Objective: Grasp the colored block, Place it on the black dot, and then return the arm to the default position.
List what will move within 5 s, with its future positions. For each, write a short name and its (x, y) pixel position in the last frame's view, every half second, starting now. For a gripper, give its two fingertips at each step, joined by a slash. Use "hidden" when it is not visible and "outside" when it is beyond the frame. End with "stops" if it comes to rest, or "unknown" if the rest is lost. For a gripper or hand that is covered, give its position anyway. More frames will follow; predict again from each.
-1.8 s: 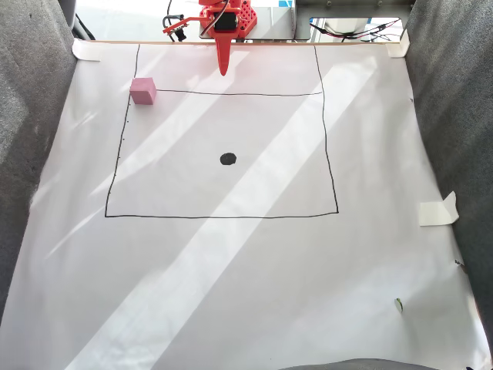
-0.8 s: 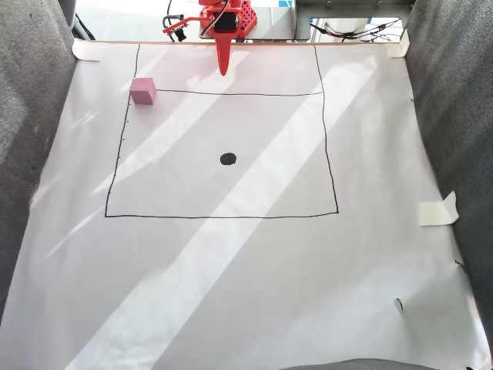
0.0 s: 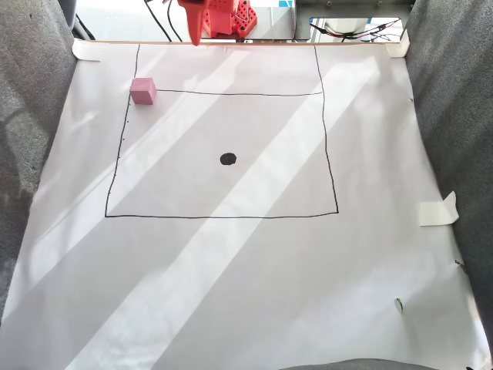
pink cube block: (143, 91) (143, 91) (143, 91) (143, 91) (143, 91) (143, 91) (143, 91) (143, 89) (141, 85) (151, 84) (176, 91)
gripper: (198, 47)/(198, 47) (153, 65)/(152, 65) (152, 55)/(144, 63) (151, 67)/(140, 83) (160, 65)/(150, 92) (154, 72)/(143, 97) (148, 75)/(137, 97) (146, 76)/(139, 92) (142, 78)/(138, 86) (148, 78)/(145, 84) (174, 84)/(170, 90)

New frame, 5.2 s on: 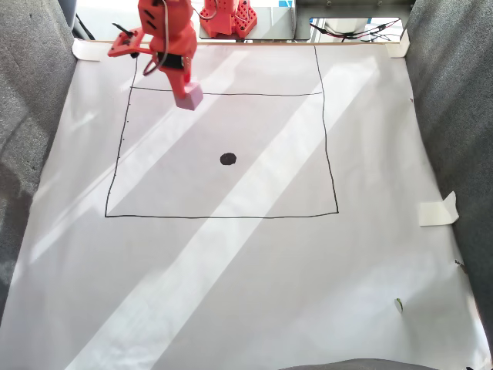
pink cube block: (189, 96) (215, 111) (227, 131) (230, 151) stops
gripper: (188, 89)/(184, 95) (216, 96)/(212, 102) (229, 115)/(225, 122) (224, 138)/(220, 144) (227, 138)/(224, 144) (224, 139)/(220, 145) (225, 137)/(221, 144) (226, 135)/(217, 151) (226, 126)/(211, 155) (239, 81)/(229, 113) (231, 52)/(226, 64)

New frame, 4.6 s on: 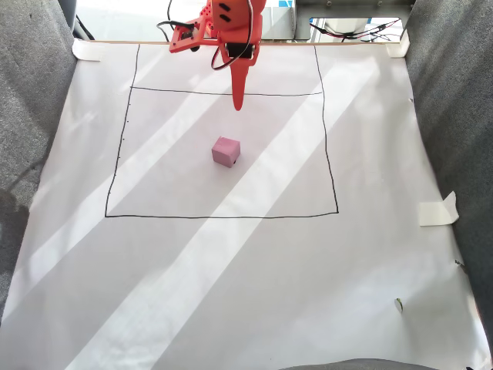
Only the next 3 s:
gripper: (241, 72)/(232, 103) (226, 51)/(224, 56) (224, 42)/(224, 42) (220, 41)/(220, 41) (228, 67)/(228, 67) (229, 79)/(229, 80) (230, 79)/(230, 79)

